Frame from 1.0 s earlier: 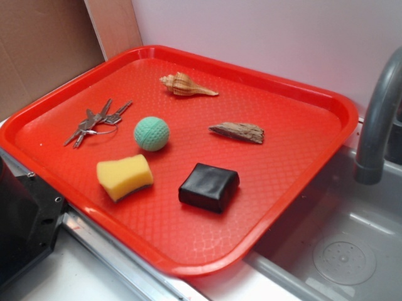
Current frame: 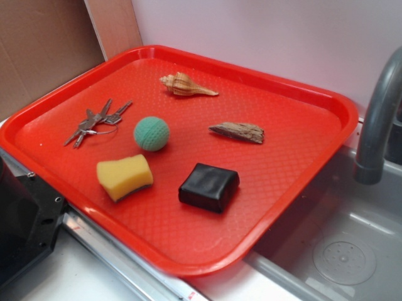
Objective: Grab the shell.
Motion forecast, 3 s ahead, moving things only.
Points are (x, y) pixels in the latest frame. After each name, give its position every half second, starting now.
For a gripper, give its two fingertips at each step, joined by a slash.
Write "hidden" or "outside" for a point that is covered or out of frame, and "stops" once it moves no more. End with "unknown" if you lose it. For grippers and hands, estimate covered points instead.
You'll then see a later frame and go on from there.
tan spiral seashell: (185, 85) (185, 85) (185, 85) (190, 81) (193, 79) hidden hidden
robot's right gripper: outside (164, 15)/(174, 37) (179, 58)/(170, 83) (181, 80)/(178, 102) (178, 82)/(178, 95) (156, 33)/(160, 45) outside

